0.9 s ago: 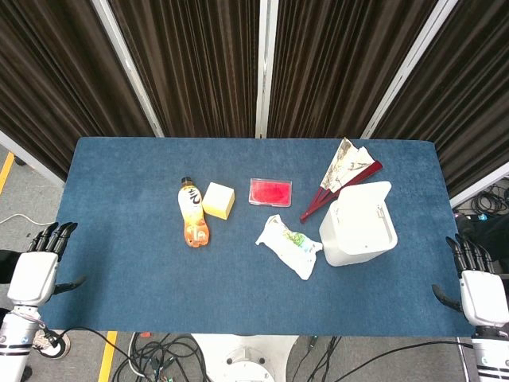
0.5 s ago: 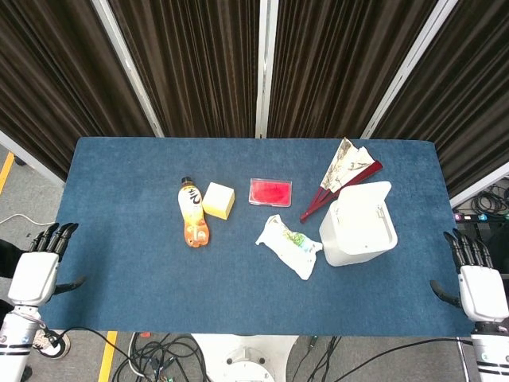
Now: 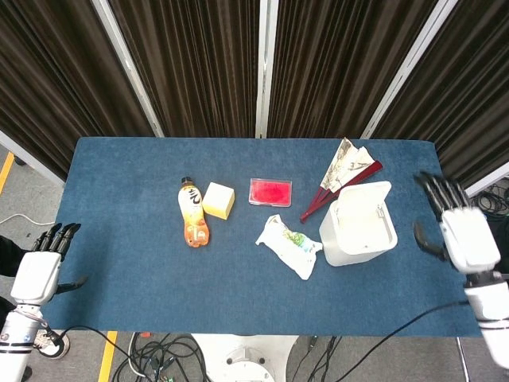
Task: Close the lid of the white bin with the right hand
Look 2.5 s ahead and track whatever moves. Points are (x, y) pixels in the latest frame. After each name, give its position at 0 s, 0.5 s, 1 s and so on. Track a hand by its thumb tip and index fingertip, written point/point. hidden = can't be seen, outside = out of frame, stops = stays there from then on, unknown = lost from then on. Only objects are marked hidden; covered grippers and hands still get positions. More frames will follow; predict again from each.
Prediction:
white bin lid: (363, 199) (363, 199) (363, 200) (364, 206) (363, 221) (363, 224)
right robot hand: (417, 224)/(414, 176) (377, 163)/(354, 142) (364, 184)/(349, 171) (357, 207)/(347, 201) (360, 234)/(349, 229) (361, 239)/(351, 234)

